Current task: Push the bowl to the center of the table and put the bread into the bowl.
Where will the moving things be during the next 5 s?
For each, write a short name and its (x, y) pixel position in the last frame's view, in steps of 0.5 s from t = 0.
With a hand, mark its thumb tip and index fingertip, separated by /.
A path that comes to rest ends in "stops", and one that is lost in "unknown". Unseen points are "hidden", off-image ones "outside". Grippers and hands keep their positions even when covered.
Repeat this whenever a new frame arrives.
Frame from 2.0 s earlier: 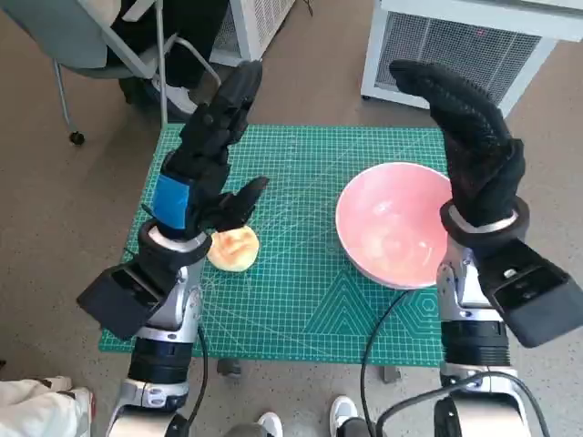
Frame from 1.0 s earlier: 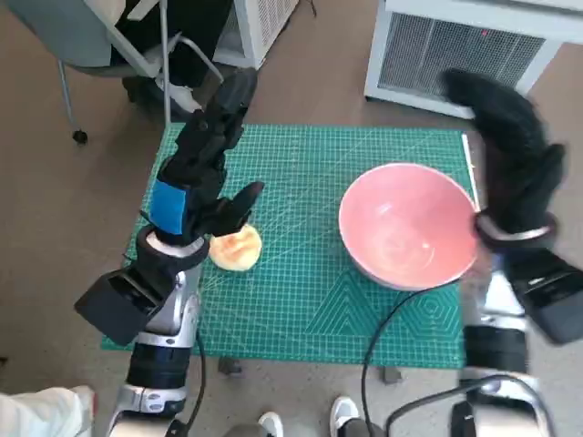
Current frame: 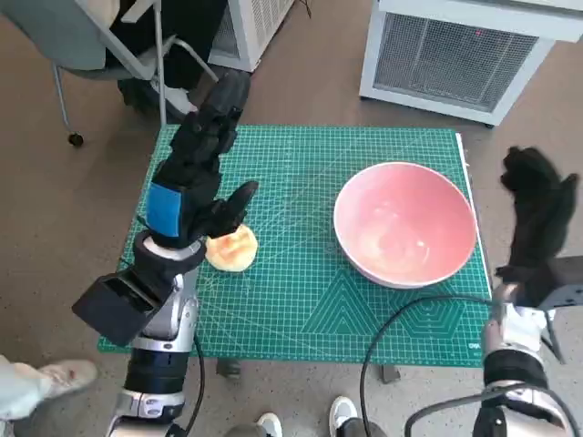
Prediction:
pink bowl: (406, 225) (395, 223) (379, 220) (353, 215) (336, 211) stops
hand on the left: (254, 184)/(243, 74) (253, 185)/(241, 77) (251, 186)/(236, 83) (240, 189)/(221, 83) (219, 202)/(205, 98) (177, 239)/(176, 146) (150, 276)/(165, 193) (142, 298)/(181, 228) (139, 298)/(195, 247) (142, 294)/(201, 260) (145, 294)/(202, 273)
hand on the right: (575, 177)/(528, 150) (533, 176)/(490, 158) (494, 171)/(455, 161) (471, 152)/(432, 143) (461, 130)/(415, 121) (491, 104)/(423, 73) (513, 102)/(420, 50) (516, 127)/(408, 61) (515, 132)/(404, 66) (518, 131)/(405, 67) (523, 133)/(408, 68)

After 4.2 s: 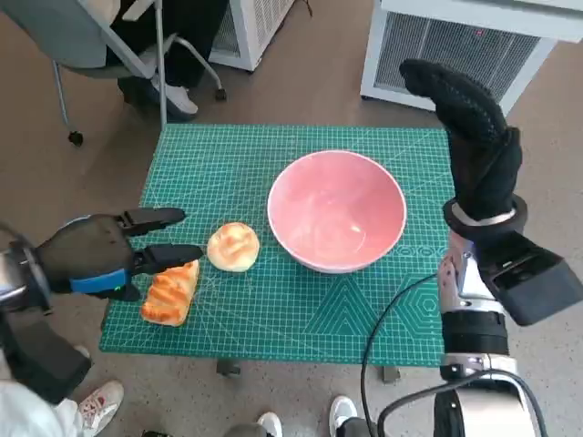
long ridged bread: (170, 287) (170, 287) (170, 287) (170, 268) (170, 245) (170, 221) (222, 176) (283, 141) (324, 170) (328, 191) (331, 202)
hand on the left: (139, 295)/(200, 252) (143, 294)/(201, 265) (147, 293)/(202, 279) (146, 277)/(197, 261) (145, 256)/(190, 235) (143, 235)/(183, 209) (193, 193)/(234, 163) (254, 160)/(298, 127) (300, 185)/(346, 154) (298, 204)/(345, 165) (268, 216)/(309, 163)
hand on the right: (515, 130)/(404, 66) (520, 132)/(406, 68) (525, 134)/(409, 69) (527, 136)/(410, 70) (527, 137)/(411, 71) (527, 138)/(412, 72) (532, 142)/(415, 73) (538, 147)/(419, 76) (539, 151)/(419, 80) (540, 155)/(419, 85) (537, 157)/(417, 87)

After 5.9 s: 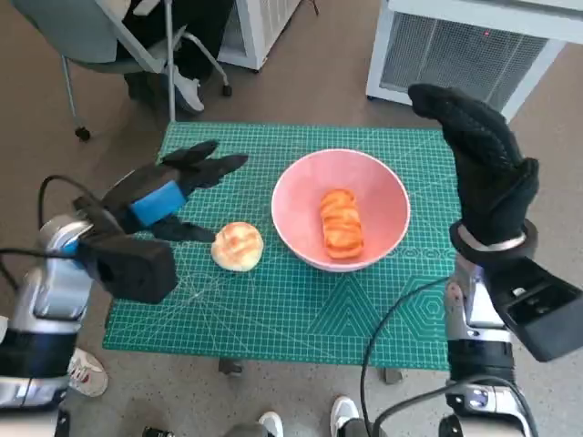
round bread bun: (232, 247) (232, 247) (232, 247) (233, 244) (218, 230) (236, 214) (284, 202) (321, 195) (315, 204) (308, 213) (304, 218)
hand on the left: (214, 238)/(246, 158) (210, 257)/(238, 181) (227, 271)/(255, 208) (227, 267)/(260, 219) (214, 251)/(245, 213) (232, 235)/(264, 200) (278, 224)/(313, 191) (315, 211)/(350, 174) (316, 193)/(335, 128) (316, 175)/(321, 81) (310, 164)/(306, 50)
hand on the right: (532, 161)/(412, 90) (522, 158)/(405, 92) (519, 157)/(403, 92) (521, 159)/(403, 92) (526, 160)/(406, 91) (528, 160)/(407, 90) (527, 159)/(405, 91) (527, 157)/(405, 89) (535, 152)/(410, 80) (542, 147)/(416, 72) (544, 137)/(415, 59)

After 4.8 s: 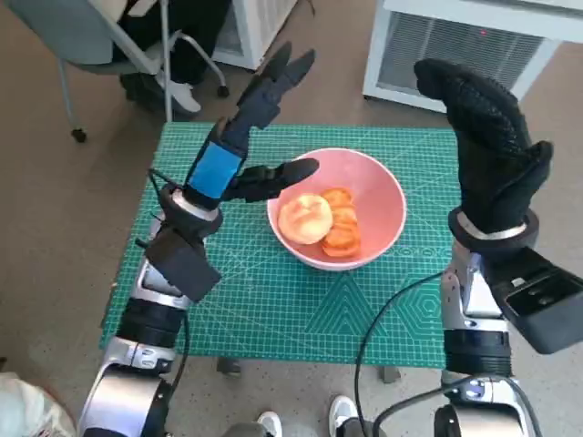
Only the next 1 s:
hand on the left: (316, 164)/(312, 54) (300, 163)/(297, 45) (283, 163)/(282, 36)
hand on the right: (547, 145)/(419, 66) (541, 125)/(408, 49) (536, 106)/(396, 31)

